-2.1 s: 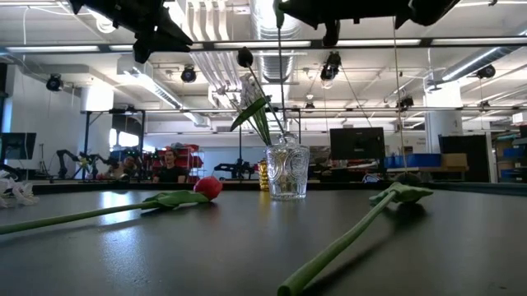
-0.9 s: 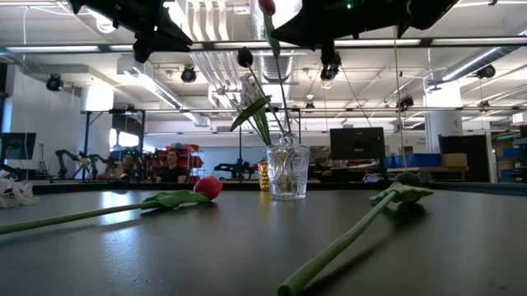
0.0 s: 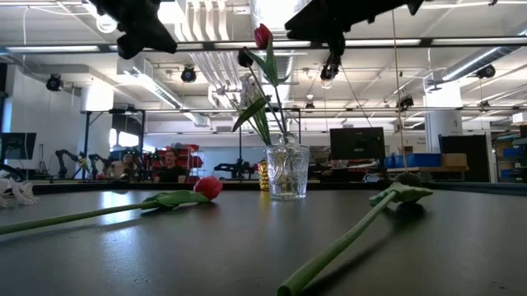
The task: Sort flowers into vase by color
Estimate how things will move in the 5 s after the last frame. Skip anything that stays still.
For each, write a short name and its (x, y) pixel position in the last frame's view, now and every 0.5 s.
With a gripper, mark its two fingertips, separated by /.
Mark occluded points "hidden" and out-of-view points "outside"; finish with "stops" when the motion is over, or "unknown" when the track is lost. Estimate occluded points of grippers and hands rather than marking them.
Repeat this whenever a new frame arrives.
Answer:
white blossom sprig: (13, 191) (13, 191) (13, 191) (13, 191) (13, 191) (13, 191) (15, 191) (40, 123) (103, 12) (198, 12) (253, 16)
robot's left gripper: (173, 50)/(174, 48) (130, 58)/(130, 58) outside outside outside outside outside outside (115, 1)/(115, 1) outside outside
robot's right gripper: (286, 30)/(288, 37) (306, 28)/(306, 28) (324, 22)/(324, 22) (326, 13)/(326, 13) (326, 14)/(326, 14) (326, 14)/(326, 14) (324, 13)/(324, 14) (323, 11)/(322, 11) (323, 4)/(323, 4) outside outside

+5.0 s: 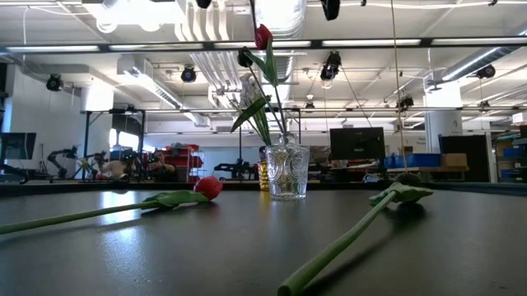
white blossom sprig: (253, 16) (254, 16) (253, 15) (255, 15) (266, 19) (272, 27) (282, 47) (291, 68) (286, 86) (280, 98) (278, 103)
robot's right gripper: outside outside outside outside outside (261, 9)/(261, 10) (272, 39)/(272, 39) (278, 72)/(278, 72) (272, 88)/(273, 88) (270, 102)/(271, 103) (268, 102)/(271, 107)

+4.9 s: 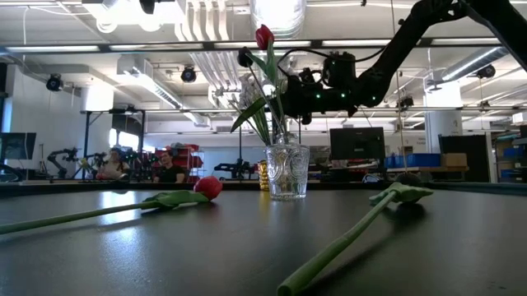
white blossom sprig: (278, 103) (278, 103) (282, 99) (283, 99) (285, 99) (287, 99) (289, 99) stops
robot's left gripper: outside outside outside outside (191, 1)/outside (191, 2)/outside (189, 27)/(190, 21) (175, 31)/(175, 31) (166, 19)/(166, 19) (169, 32)/(169, 32) (169, 38)/(169, 38)
robot's right gripper: (268, 103)/(271, 107) (270, 96)/(274, 103) (276, 85)/(281, 95) (276, 75)/(282, 86) (276, 60)/(282, 72) (281, 42)/(288, 52) (296, 18)/(298, 22) (289, 21)/(289, 21) (325, 40)/(327, 41) (406, 118)/(433, 121) (415, 184)/(436, 189)

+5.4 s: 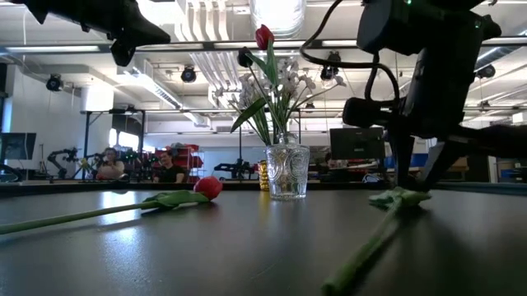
dark tulip with green leaves: (385, 224) (358, 152) (331, 80) (309, 40) (298, 47) (294, 51) (289, 60) (285, 76) (285, 83) (288, 81) (290, 93)
robot's left gripper: (169, 40)/(169, 40) (167, 37)/(167, 37) (164, 31)/(164, 31) stops
robot's right gripper: (409, 196)/(421, 198) (333, 119)/(333, 120) outside outside outside outside (287, 10)/(288, 10) (275, 35)/(286, 37) (266, 37)/(287, 44) (272, 16)/(296, 26) (274, 42)/(302, 54)

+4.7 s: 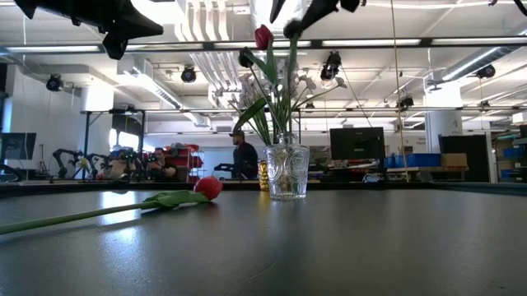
dark tulip with green leaves: (291, 87) (288, 97) stops
thin-stemmed white flower: hidden hidden hidden hidden hidden hidden (395, 48) (368, 37) (322, 54) (288, 70) (280, 77)
robot's left gripper: (162, 32)/(162, 32) (162, 32)/(162, 32) (162, 34)/(162, 34) (164, 36)/(164, 36) (164, 38)/(164, 38) (162, 43)/(162, 43) (164, 42)/(164, 42) stops
robot's right gripper: (275, 24)/(299, 33) (271, 28)/(298, 43) (387, 20)/(388, 21) outside outside outside (438, 91)/(439, 92) (364, 6)/(364, 6) (323, 41)/(323, 41) (287, 60)/(287, 60) (273, 74)/(273, 74)

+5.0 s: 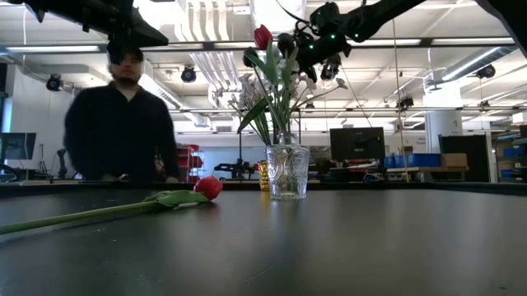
thin-stemmed white flower: (280, 77) (273, 78) (273, 88) (273, 99) (268, 105) stops
robot's right gripper: (273, 74)/(273, 74) (267, 76)/(267, 76) (268, 87)/(268, 87) (268, 89)/(271, 91) (269, 76)/(275, 80) (270, 53)/(273, 56) (255, 60)/(255, 60) (255, 68)/(255, 68) (258, 79)/(258, 79) (263, 69)/(263, 69) (259, 72)/(260, 72)

